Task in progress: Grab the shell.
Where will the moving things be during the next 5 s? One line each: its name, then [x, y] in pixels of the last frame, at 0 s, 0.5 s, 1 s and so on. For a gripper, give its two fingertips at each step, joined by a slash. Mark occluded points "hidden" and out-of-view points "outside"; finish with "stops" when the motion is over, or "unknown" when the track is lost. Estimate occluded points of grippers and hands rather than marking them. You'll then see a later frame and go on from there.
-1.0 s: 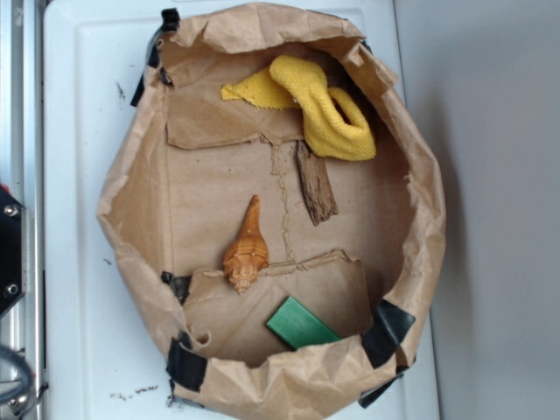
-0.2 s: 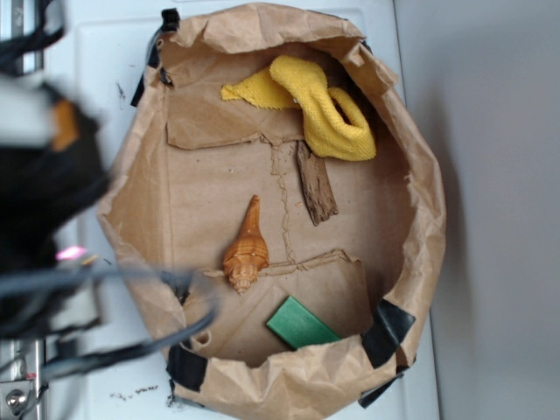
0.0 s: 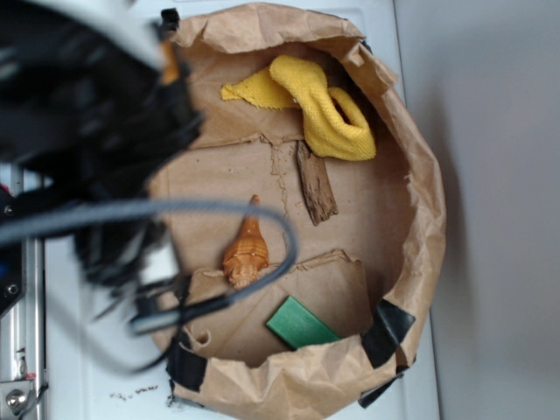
orange spiral shell: [246, 251] [246, 251] [246, 251] [246, 251] [246, 251] [246, 251] hidden hidden hidden [262, 195] [251, 162]
green block: [306, 332] [306, 332] [306, 332] [306, 332] [306, 332] [306, 332] [314, 339] [308, 341] [270, 353] stops
black robot gripper: [144, 245]/[131, 144] [232, 179]/[212, 101] [243, 179]/[223, 101] [285, 223]/[267, 152] [270, 247]/[252, 179] [282, 282]/[264, 216] [291, 313]/[273, 247] [287, 301]/[274, 251] [271, 284]/[259, 238] [251, 245]/[241, 194] [238, 214]/[230, 157]

